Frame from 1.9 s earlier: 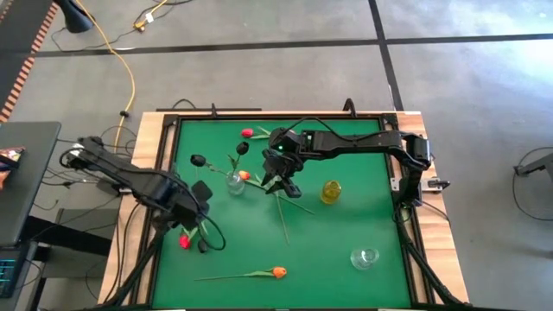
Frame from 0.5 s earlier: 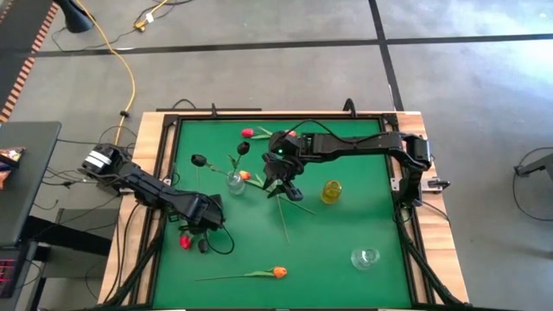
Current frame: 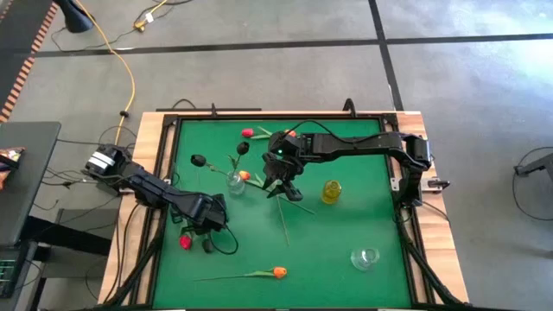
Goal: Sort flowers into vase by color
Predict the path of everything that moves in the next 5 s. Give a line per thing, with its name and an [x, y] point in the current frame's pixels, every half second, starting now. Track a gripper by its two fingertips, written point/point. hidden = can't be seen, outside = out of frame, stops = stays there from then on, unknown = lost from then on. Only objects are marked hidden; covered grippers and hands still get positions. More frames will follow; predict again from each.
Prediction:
black tulip: [202, 219] [206, 220] [197, 222] [173, 167] [168, 119] [182, 100] [189, 88] [193, 80] [194, 89] [199, 107] [206, 119]
robot's left gripper: [202, 209]/[202, 209] [209, 209]/[209, 209] [214, 214]/[214, 214] [196, 196]/[196, 196] [178, 114]/[178, 114] [194, 111]/[194, 111] [204, 98]/[204, 98] [205, 91]/[205, 91] [204, 102]/[204, 102] [204, 118]/[204, 118] [211, 133]/[211, 133]

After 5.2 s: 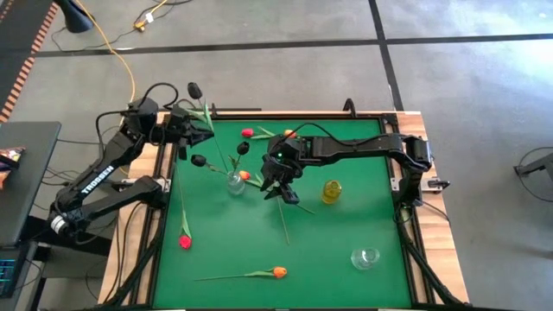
black tulip: [209, 124] [213, 127] [220, 132] [223, 141] [221, 146] [221, 147] [221, 146] [222, 149] stops
robot's left gripper: [214, 134]/[214, 134] [217, 137]/[217, 137] [222, 141]/[222, 141] [225, 153]/[225, 153] [223, 157]/[223, 157] [224, 154]/[223, 159] [216, 147]/[215, 156] [207, 153]/[205, 161] [200, 139]/[200, 148] [207, 126]/[208, 135] [210, 128]/[211, 136]
robot's right gripper: [265, 200]/[261, 192] [265, 200]/[261, 192] [265, 200]/[261, 192] [265, 200]/[261, 192] [265, 199]/[261, 191] [265, 199]/[261, 191] [265, 197]/[261, 189] [265, 197]/[261, 189] [264, 185]/[263, 177] [274, 167]/[280, 162] [303, 146]/[307, 140]

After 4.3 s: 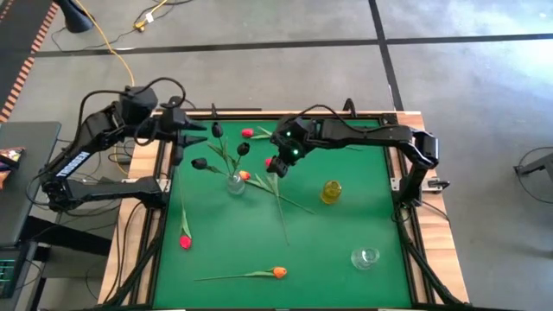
orange tulip: [318, 140] [318, 140] [318, 140] [318, 140] [318, 140] [318, 140] [317, 130] [320, 120] [329, 134] [332, 147] [329, 153]
robot's left gripper: [206, 130]/[207, 139] [210, 127]/[210, 135] [210, 128]/[211, 136] [209, 126]/[211, 133] [207, 130]/[209, 137] [207, 130]/[208, 138] [208, 132]/[209, 140] [213, 121]/[214, 130] [217, 117]/[217, 126] [221, 118]/[222, 127] [221, 118]/[222, 127]
robot's right gripper: [267, 174]/[271, 170] [289, 153]/[294, 148] [314, 142]/[318, 136] [327, 148]/[329, 141] [327, 146]/[328, 143] [331, 145]/[331, 145] [326, 136]/[326, 136] [322, 131]/[322, 130] [332, 149]/[332, 148] [332, 157]/[332, 156] [328, 161]/[328, 161]

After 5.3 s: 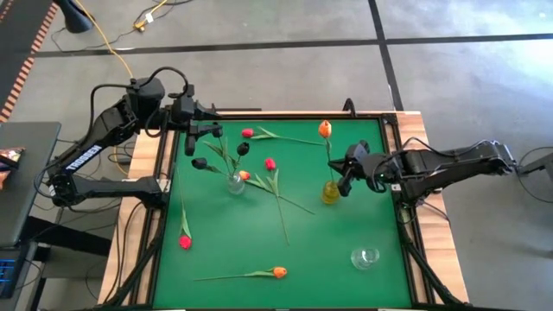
orange tulip: [328, 155] [328, 177] [331, 186] [330, 186] [330, 186] [330, 186] [330, 183] [329, 180] stops
robot's left gripper: [221, 118]/[222, 127] [221, 118]/[222, 127] [221, 118]/[222, 127] [221, 121]/[221, 129] [218, 129]/[218, 137] stops
robot's right gripper: [328, 165]/[329, 163] [328, 176]/[330, 170] [336, 179]/[340, 168] [346, 162]/[351, 153] [359, 208]/[362, 198] [331, 225]/[332, 214] [308, 224]/[310, 214] [302, 217]/[306, 210] [307, 216]/[307, 215] [304, 207]/[304, 207] [298, 198]/[299, 198]

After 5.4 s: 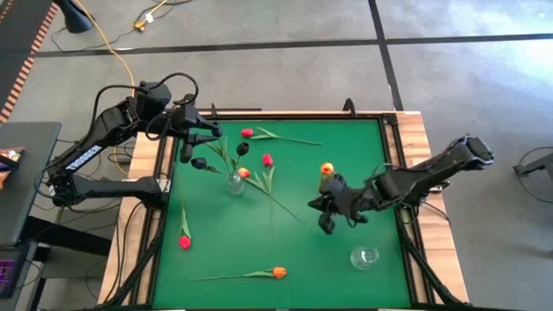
orange tulip: [267, 192] [267, 192] [267, 192] [267, 192] [267, 192] [267, 192] [267, 192] [268, 192] [278, 182] [281, 188] [281, 197]
red tulip: [270, 190] [270, 190] [270, 190] [270, 190] [270, 190] [270, 190] [270, 190] [270, 190] [279, 185] [282, 187] [282, 191]
robot's right gripper: [309, 206]/[309, 205] [314, 229]/[314, 227] [300, 231]/[300, 229] [292, 220]/[295, 214] [285, 208]/[289, 201] [276, 207]/[280, 200] [275, 205]/[279, 199] [281, 207]/[283, 205] [289, 196]/[289, 195] [291, 179]/[291, 179] [291, 182]/[291, 182]

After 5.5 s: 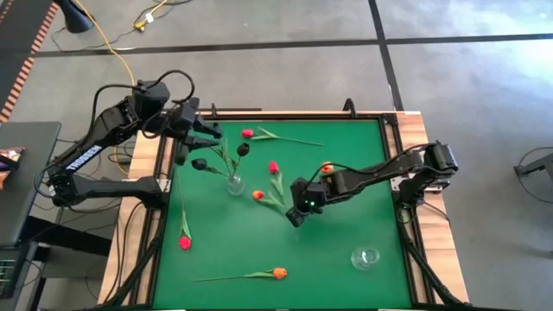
orange tulip: [282, 207] [277, 213] [274, 220] [271, 228] [277, 255] [262, 228] [260, 198] [261, 171] [257, 169] [254, 167] [253, 167]
robot's left gripper: [220, 136]/[218, 144] [219, 166]/[216, 173] [222, 177]/[219, 184] [206, 201]/[202, 208] [208, 215]/[205, 221] [218, 215]/[214, 222] [242, 208]/[239, 217] [269, 181]/[268, 190] [274, 173]/[273, 185] [275, 173]/[274, 182] [275, 179]/[275, 179]
robot's right gripper: [294, 212]/[294, 212] [290, 218]/[290, 218] [291, 223]/[291, 223] [288, 231]/[288, 231] [299, 249]/[299, 249] [297, 230]/[297, 230] [301, 187]/[301, 187] [284, 188]/[284, 187] [281, 184]/[281, 184] stops

